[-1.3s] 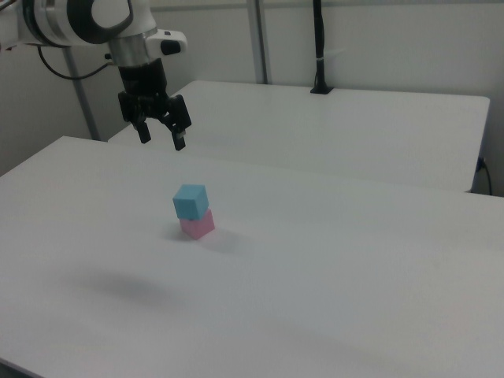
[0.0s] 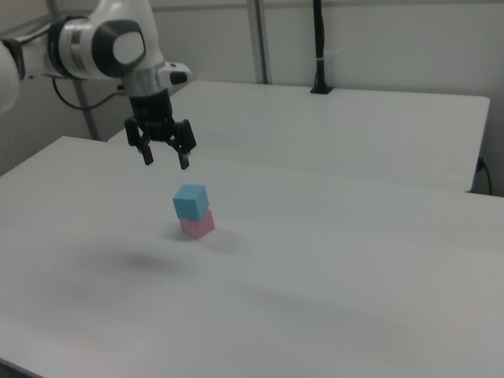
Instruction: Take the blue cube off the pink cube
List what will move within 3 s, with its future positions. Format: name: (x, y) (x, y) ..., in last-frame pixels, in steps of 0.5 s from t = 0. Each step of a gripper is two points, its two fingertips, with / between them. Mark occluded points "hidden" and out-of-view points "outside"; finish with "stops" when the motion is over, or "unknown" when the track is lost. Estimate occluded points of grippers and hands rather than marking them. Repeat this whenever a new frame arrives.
blue cube: (191, 202) (191, 200) (192, 199) (213, 206) (260, 224) (265, 230) (271, 235)
gripper: (185, 167)/(152, 164) (196, 193)/(164, 190) (203, 202)/(175, 200) (211, 194)/(192, 193) (269, 225)/(249, 222) (285, 229)/(252, 225) (212, 176)/(183, 171)

